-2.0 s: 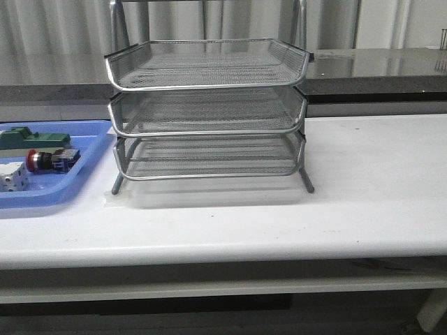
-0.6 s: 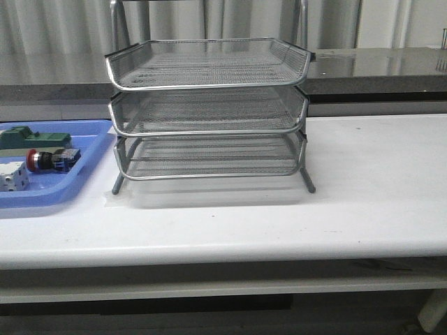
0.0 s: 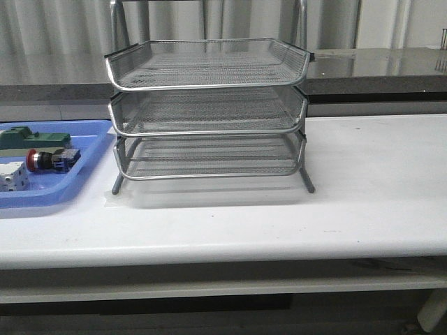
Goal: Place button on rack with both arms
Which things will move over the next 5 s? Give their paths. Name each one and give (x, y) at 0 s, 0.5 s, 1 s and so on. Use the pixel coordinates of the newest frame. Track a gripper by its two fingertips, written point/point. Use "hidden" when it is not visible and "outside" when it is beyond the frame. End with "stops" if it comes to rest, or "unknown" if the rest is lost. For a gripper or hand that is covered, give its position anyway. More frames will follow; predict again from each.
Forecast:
silver mesh tray: (208, 112) (208, 112) (208, 112) (208, 112) (208, 112) (208, 112) (208, 112) (207, 111) (207, 118) (206, 130) (204, 140)
robot's right gripper: outside outside (404, 79)/(431, 98) (338, 100)/(365, 130) (294, 113)/(310, 143) (284, 106)/(298, 135) (276, 110)/(288, 137) (279, 122)/(283, 130) (282, 138)/(287, 146) (302, 157)/(308, 167) (315, 172)/(322, 182)

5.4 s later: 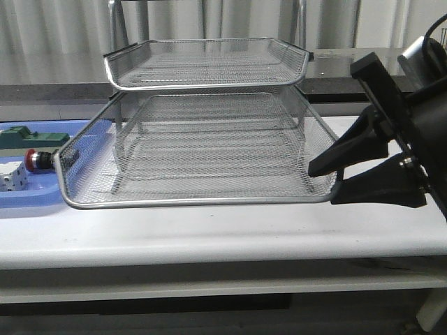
robot's right gripper: (315, 167)/(334, 192) (332, 156)/(360, 185) outside outside outside outside stops

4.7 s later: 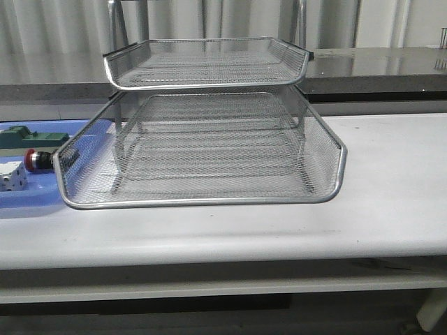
red-capped push button: (53, 161) (53, 161) (53, 161) (53, 161) (53, 161) (53, 160) (52, 160) (50, 158) (33, 134) (16, 79) (6, 29)
robot's left gripper: outside outside outside/(15, 90) (38, 115)/(51, 134) (57, 150)/(67, 167) (64, 168)/(74, 186) (67, 174)/(77, 191) (67, 178)/(73, 188) (45, 154)/(52, 162) (26, 108)/(36, 114) outside/(6, 57)

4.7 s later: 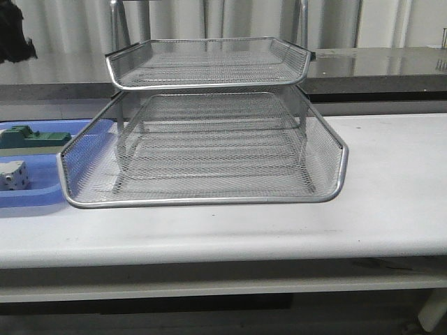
red-capped push button: (11, 51) (2, 14) (64, 4) (157, 72) (187, 112) (192, 124) (199, 141) (204, 152) stops
robot's left gripper: (16, 76)/(28, 82) outside (83, 19)/(93, 25) (188, 96)/(197, 105) (212, 145)/(221, 155) (212, 142)/(224, 156) (211, 140)/(226, 158) (196, 99)/(212, 113) outside outside outside

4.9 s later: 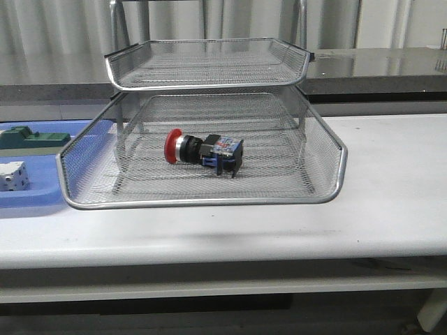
robot's right gripper: outside outside outside outside outside outside outside outside (401, 143)/(401, 143) (303, 223)/(303, 223) (266, 261)/(266, 261)

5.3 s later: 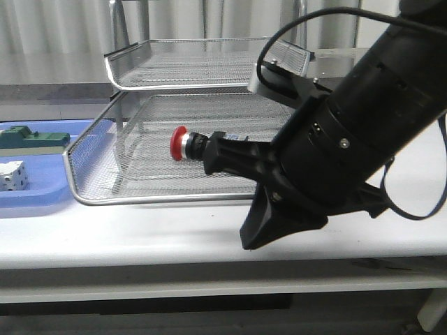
silver mesh tray: (207, 146) (207, 130) (207, 116) stops
red-capped push button: (210, 149) (207, 128) (211, 112) stops
robot's right gripper: (251, 240)/(251, 240) (219, 204)/(219, 204) (232, 164)/(232, 164) (237, 162)/(237, 162) (239, 146)/(239, 146) (331, 97)/(331, 97) outside outside outside outside outside

